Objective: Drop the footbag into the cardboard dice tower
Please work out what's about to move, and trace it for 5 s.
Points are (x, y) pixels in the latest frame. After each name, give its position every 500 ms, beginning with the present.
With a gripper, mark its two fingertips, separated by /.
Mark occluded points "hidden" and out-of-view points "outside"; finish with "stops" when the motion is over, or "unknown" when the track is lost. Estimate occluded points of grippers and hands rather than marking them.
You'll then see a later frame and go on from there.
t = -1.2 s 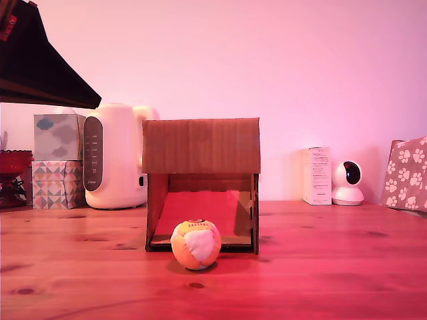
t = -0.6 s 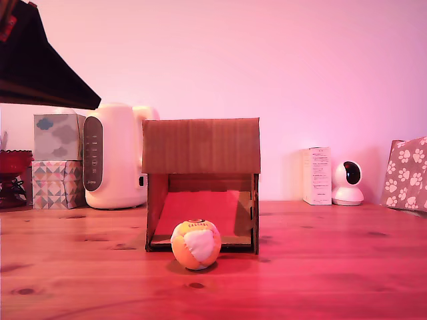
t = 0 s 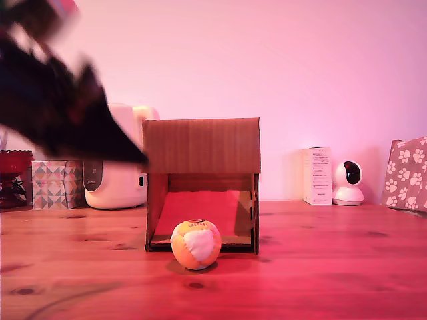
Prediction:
yellow and white footbag: (196, 245) (196, 245) (196, 245) (196, 245) (196, 245) (191, 245) (173, 170) (154, 95) (135, 19) (179, 58) (205, 61)
gripper: (150, 165)/(151, 165) (163, 179)/(171, 177) (157, 198)/(196, 197) (167, 236)/(215, 233) (180, 247)/(225, 244) (198, 247)/(206, 246) (186, 183)/(193, 181) (145, 94)/(151, 89) (146, 15)/(152, 9) (184, 52)/(189, 49) (210, 64)/(216, 62)

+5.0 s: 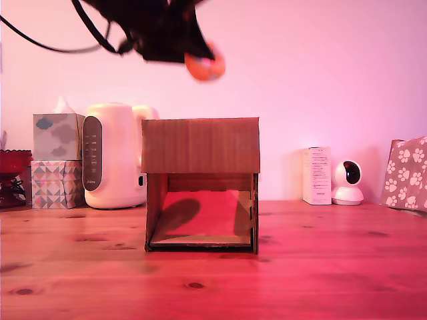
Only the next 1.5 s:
yellow and white footbag: (205, 61) (201, 92) (193, 168) (186, 244)
gripper: (210, 64)/(216, 62) (207, 94)/(212, 92) (195, 99)/(226, 86) (195, 56)/(199, 53)

